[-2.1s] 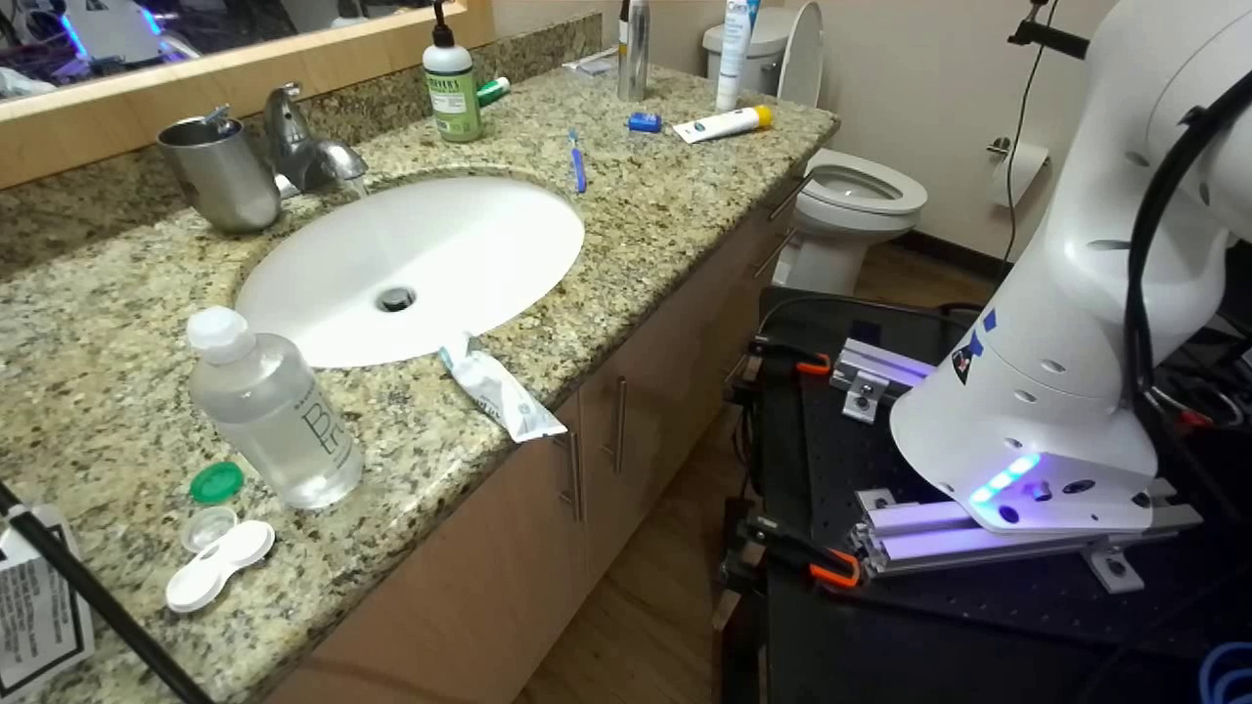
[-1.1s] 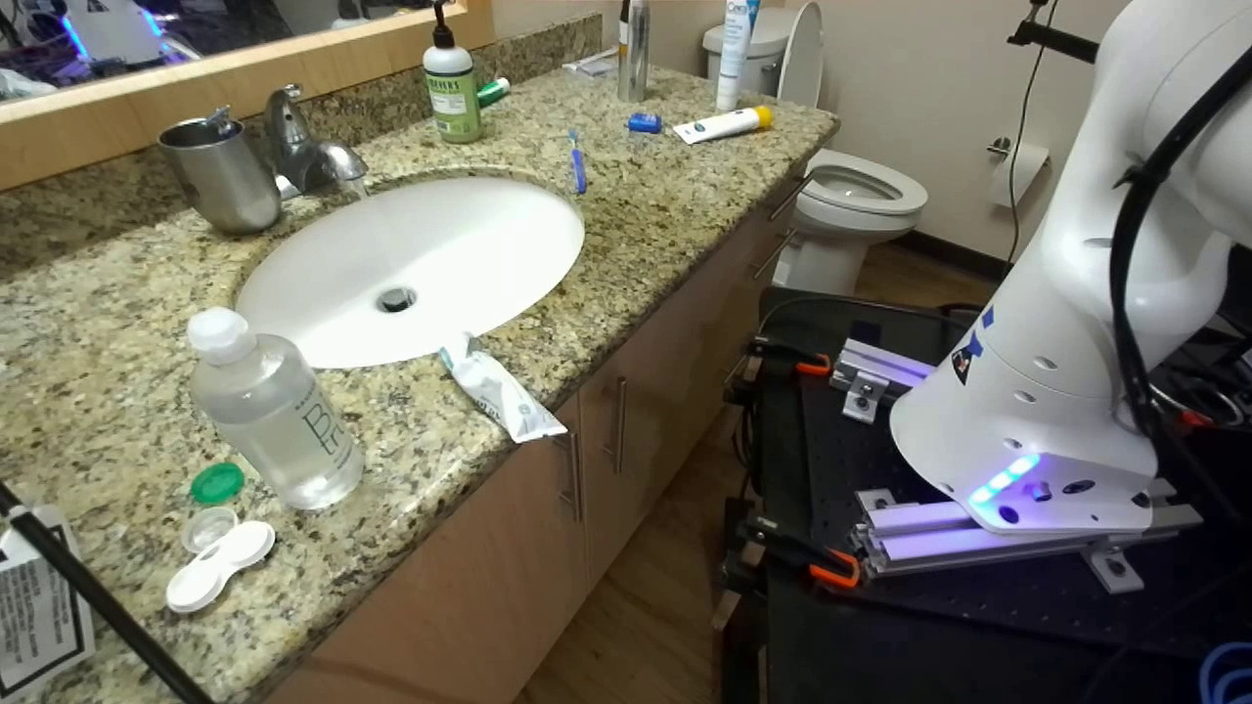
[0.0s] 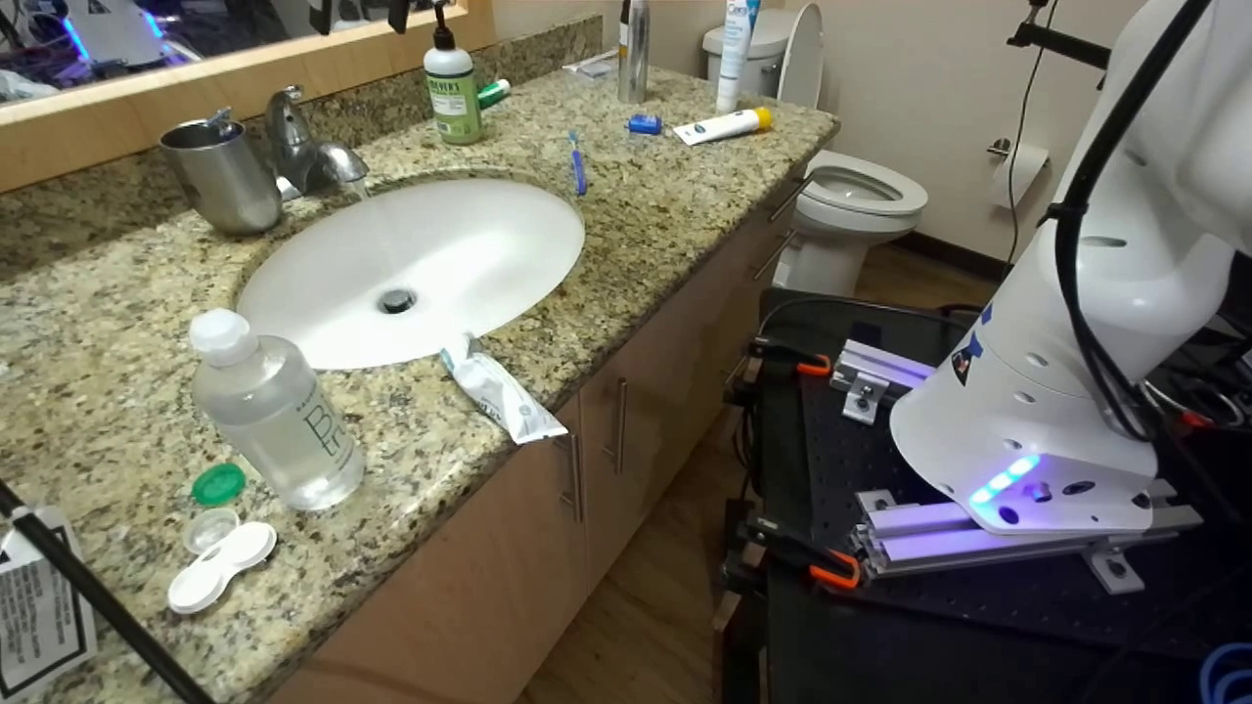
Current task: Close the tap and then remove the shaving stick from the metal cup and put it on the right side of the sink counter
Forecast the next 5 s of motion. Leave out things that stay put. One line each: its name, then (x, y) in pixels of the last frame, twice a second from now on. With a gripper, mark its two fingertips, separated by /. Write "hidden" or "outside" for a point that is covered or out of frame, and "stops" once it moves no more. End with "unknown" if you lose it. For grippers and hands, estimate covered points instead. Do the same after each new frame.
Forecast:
gripper: (392, 25)/(324, 28) (373, 36)/(306, 43) (348, 54)/(281, 65) (348, 54)/(282, 67) (346, 54)/(279, 67) (353, 67)/(286, 78) (369, 78)/(297, 81) (416, 126)/(345, 122) (405, 114)/(331, 108) (375, 70)/(299, 66) (362, 80)/(288, 77)

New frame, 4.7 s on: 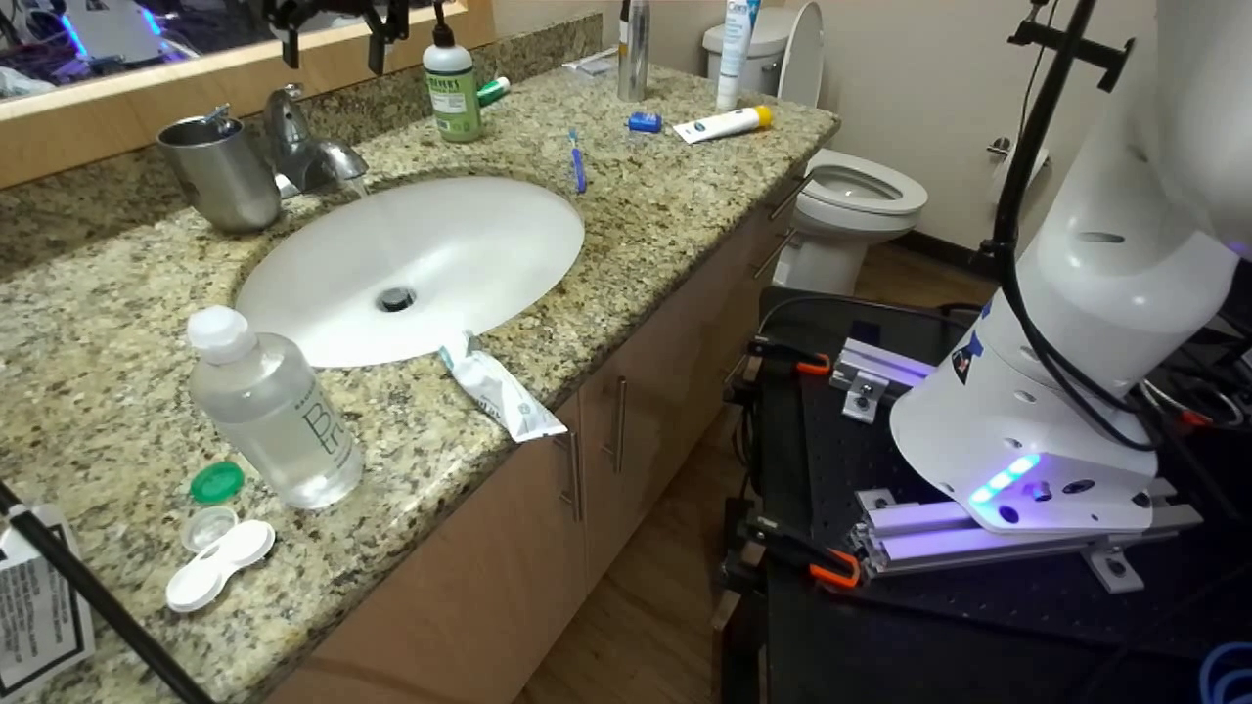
gripper: (373, 71)/(298, 67) (362, 82)/(288, 79) (373, 88)/(299, 83) (387, 107)/(316, 104) (329, 53)/(246, 42) (333, 65)/(252, 55) (367, 114)/(290, 108) (373, 134)/(295, 129) (386, 143)/(306, 137) (383, 144)/(303, 137) (339, 112)/(251, 111)

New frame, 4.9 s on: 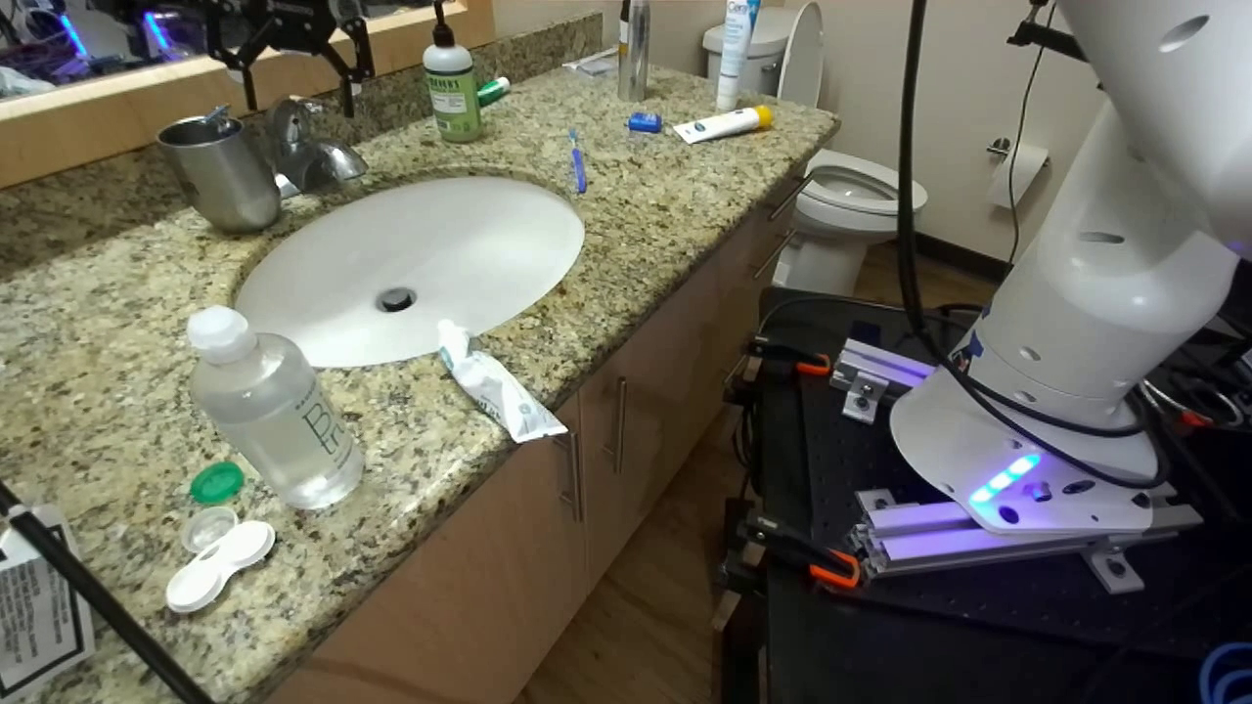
gripper: (347, 118)/(261, 113) (338, 105)/(253, 117) (293, 97)/(194, 97) (255, 97)/(144, 87) (253, 124)/(147, 112) (252, 147)/(151, 138) (224, 124)/(112, 112) (223, 124)/(110, 111) (244, 128)/(139, 135) (262, 120)/(168, 138) (261, 151)/(172, 168)

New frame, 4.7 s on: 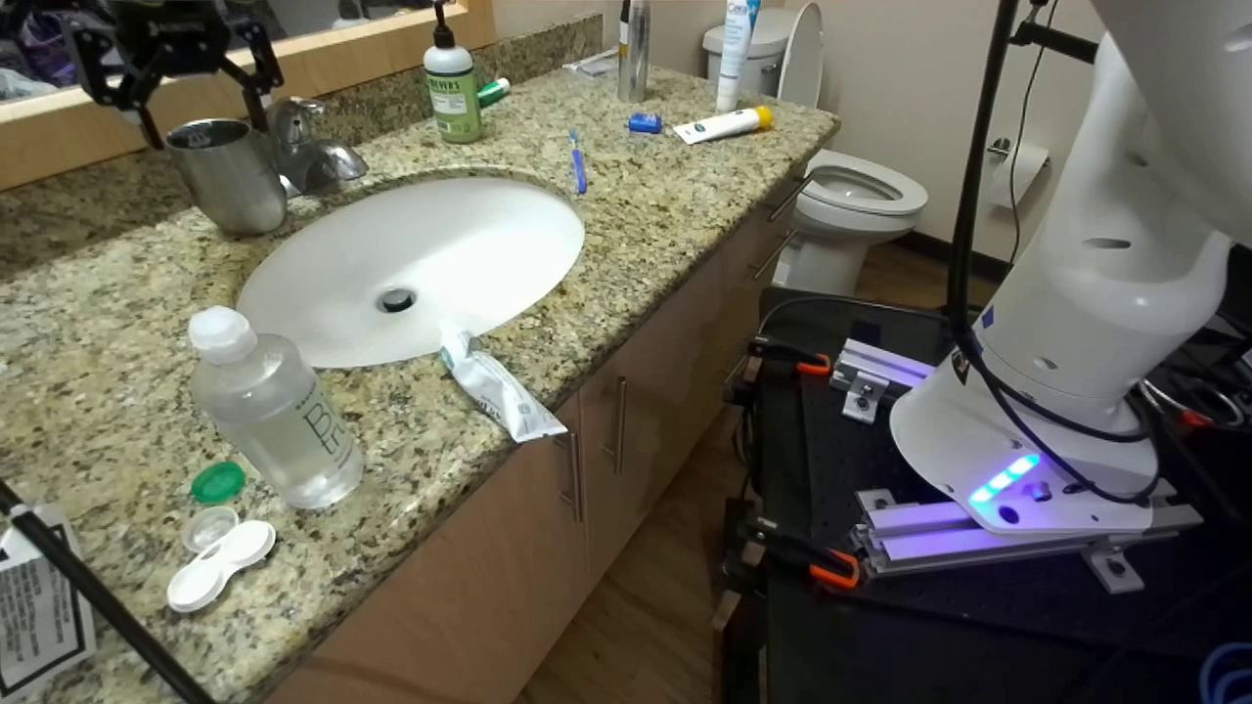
gripper: (257, 128)/(164, 145) (259, 148)/(169, 165) (253, 149)/(157, 164) (249, 143)/(149, 157) (228, 130)/(124, 147) (225, 122)/(122, 141) (261, 121)/(181, 146) (251, 123)/(169, 148) (236, 128)/(146, 152) stops

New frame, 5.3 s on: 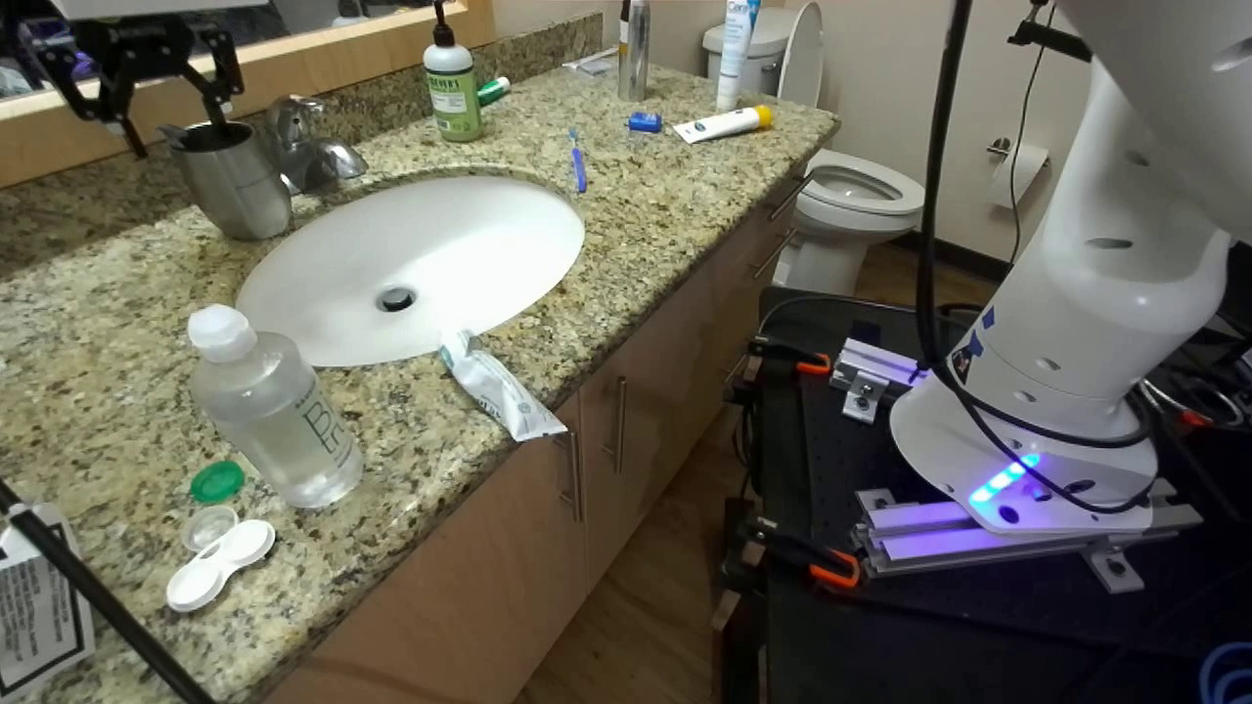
metal cup: (233, 180) (233, 180) (233, 180) (233, 180) (331, 268) (413, 261) (417, 251) (394, 264) (373, 275) stops
blue and grey razor: (213, 172) (213, 172) (209, 168) (127, 105) hidden hidden hidden hidden (542, 4) (541, 22) (543, 48)
gripper: (221, 136)/(145, 154) (187, 144)/(160, 150) (177, 132)/(164, 135) (99, 70)/(83, 71) outside outside outside outside outside outside (563, 26)/(559, 17)

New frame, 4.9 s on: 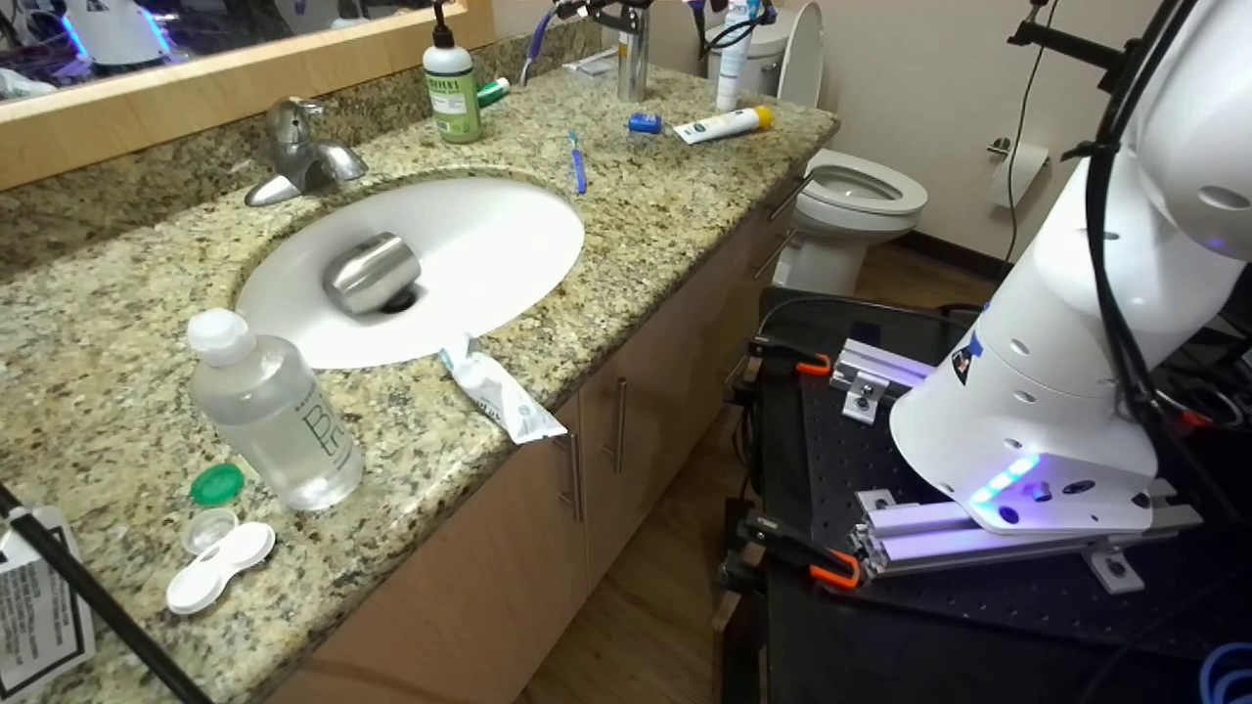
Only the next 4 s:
blue and grey razor: (538, 43) (566, 62) (559, 27) (541, 41) (536, 67) (539, 88) (545, 97) (551, 103) (558, 110)
gripper: (563, 20)/(559, 11) (590, 50)/(587, 43) outside (557, 27)/(554, 22) (557, 52)/(555, 48) (555, 69)/(553, 64) (546, 77)/(545, 74) (568, 82)/(564, 75) (588, 59)/(574, 36)

